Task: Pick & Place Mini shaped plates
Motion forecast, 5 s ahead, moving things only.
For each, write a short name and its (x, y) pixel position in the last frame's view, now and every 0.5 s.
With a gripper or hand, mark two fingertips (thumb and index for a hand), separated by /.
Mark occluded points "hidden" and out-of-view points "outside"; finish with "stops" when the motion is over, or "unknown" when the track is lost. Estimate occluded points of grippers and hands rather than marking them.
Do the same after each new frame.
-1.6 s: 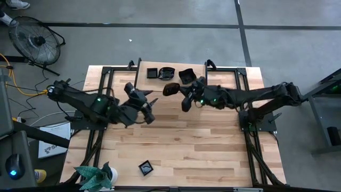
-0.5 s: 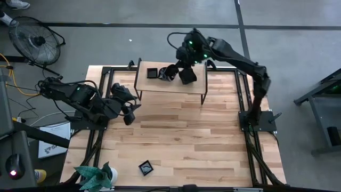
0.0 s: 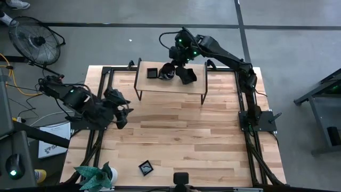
black scalloped mini plate: (167, 71) (159, 72) (151, 72) (151, 75) (153, 77) (154, 78) (154, 78) (154, 78) (155, 80) (154, 75) (166, 71)
robot's left gripper: (131, 103)/(135, 110) (124, 91)/(128, 96) (130, 86)/(136, 89) (135, 83)/(142, 85) (142, 85)/(148, 90) (146, 80)/(152, 85) (147, 79)/(150, 81) (147, 78)/(147, 78) (147, 79)/(147, 79) (145, 75)/(145, 75) (157, 69)/(157, 69)
robot's right gripper: (170, 65)/(170, 65) (171, 62)/(171, 62) (160, 67)/(160, 67) (161, 74)/(161, 74) (167, 74)/(167, 74) (164, 76)/(164, 76) (164, 76)/(164, 76) (164, 77)/(164, 77) (161, 80)/(164, 76) (177, 76)/(184, 70) (178, 94)/(184, 88)

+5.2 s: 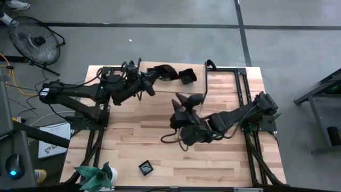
black scalloped mini plate: (167, 72) (168, 76) (168, 77) (168, 77) (168, 76) (170, 74) (172, 73) (165, 80) (160, 81) (163, 75) (165, 73)
robot's left gripper: (159, 70)/(159, 70) (160, 75)/(160, 75) (161, 76)/(161, 76) (161, 76)/(161, 76) (160, 76)/(160, 76) (161, 78)/(163, 79) (153, 74)/(157, 78) (132, 68)/(136, 72) (132, 71)/(136, 75) (134, 74)/(137, 78) (135, 74)/(138, 78)
robot's right gripper: (174, 98)/(178, 92) (172, 89)/(173, 85) (172, 83)/(172, 80) (173, 83)/(173, 81) (173, 83)/(173, 83) (173, 83)/(173, 83) (174, 81)/(174, 81) (164, 84)/(164, 84) (164, 93)/(164, 93) (169, 81)/(169, 81) (172, 77)/(172, 77)

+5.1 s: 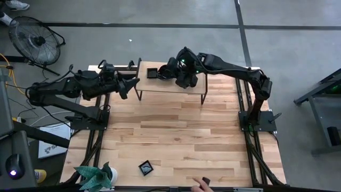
human hand: (206, 185)/(193, 178) (204, 181)/(192, 174) (203, 178)/(191, 169) (202, 175)/(191, 166) (202, 176)/(192, 168) (203, 177)/(193, 170) outside outside outside outside outside
robot's left gripper: (136, 74)/(139, 78) (140, 76)/(144, 80) (140, 76)/(144, 80) (140, 76)/(144, 80) (140, 76)/(144, 80) (140, 76)/(144, 80) (140, 76)/(144, 80) (141, 78)/(144, 81) (143, 101)/(145, 105) (141, 122)/(143, 128) (141, 147)/(142, 153)
robot's right gripper: (172, 77)/(172, 77) (171, 75)/(171, 75) (171, 74)/(171, 74) (172, 76)/(172, 76) (171, 74)/(171, 73) (172, 74)/(170, 72) (174, 71)/(172, 67) (175, 82)/(176, 80) (185, 93)/(185, 92) (194, 105)/(194, 104) (200, 118)/(200, 118)

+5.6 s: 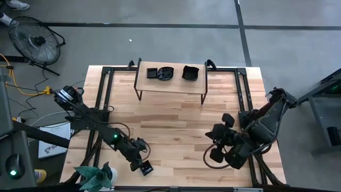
small black square dish: (146, 168) (146, 168) (146, 168) (146, 168) (146, 168) (146, 168) (146, 168) (146, 167) (148, 163) (156, 142) (155, 97)
robot's left gripper: (141, 158)/(143, 164) (140, 159)/(142, 166) (141, 160)/(143, 167) (140, 160)/(143, 166) (142, 162)/(143, 166) (142, 162)/(143, 166) (141, 161)/(144, 167) (141, 165)/(141, 165) (141, 163)/(141, 163) (155, 144)/(155, 144) (147, 95)/(147, 95)

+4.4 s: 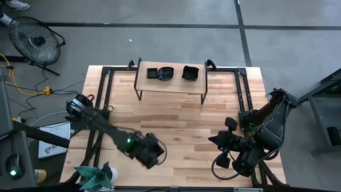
small black square dish: (156, 151) (156, 103) (152, 73) stops
robot's left gripper: (151, 150)/(151, 150) (150, 105)/(150, 105) (143, 72)/(143, 72) (146, 69)/(146, 69) (147, 71)/(147, 71) (147, 72)/(147, 72) (147, 73)/(147, 73) (146, 74)/(149, 73) (148, 73)/(151, 74) (149, 82)/(151, 84) (137, 94)/(137, 97)
robot's right gripper: (209, 138)/(209, 138) (208, 137)/(208, 137) (204, 129)/(204, 128) (203, 125)/(203, 125) (203, 125)/(203, 125) (203, 125)/(203, 125) (203, 125)/(203, 125) (203, 125)/(203, 125) (208, 121)/(208, 121) (224, 112)/(224, 112) (228, 96)/(228, 96)

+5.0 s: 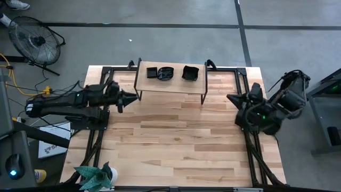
robot's left gripper: (137, 94)/(137, 97) (131, 100)/(131, 102) (134, 102)/(134, 104) stops
robot's right gripper: (228, 96)/(228, 96) (226, 89)/(226, 89) (214, 92)/(214, 92) (208, 97)/(208, 97) (219, 97)/(219, 97) (218, 100)/(218, 100) (220, 101)/(220, 101) (215, 104)/(215, 104) (211, 109)/(211, 109) stops

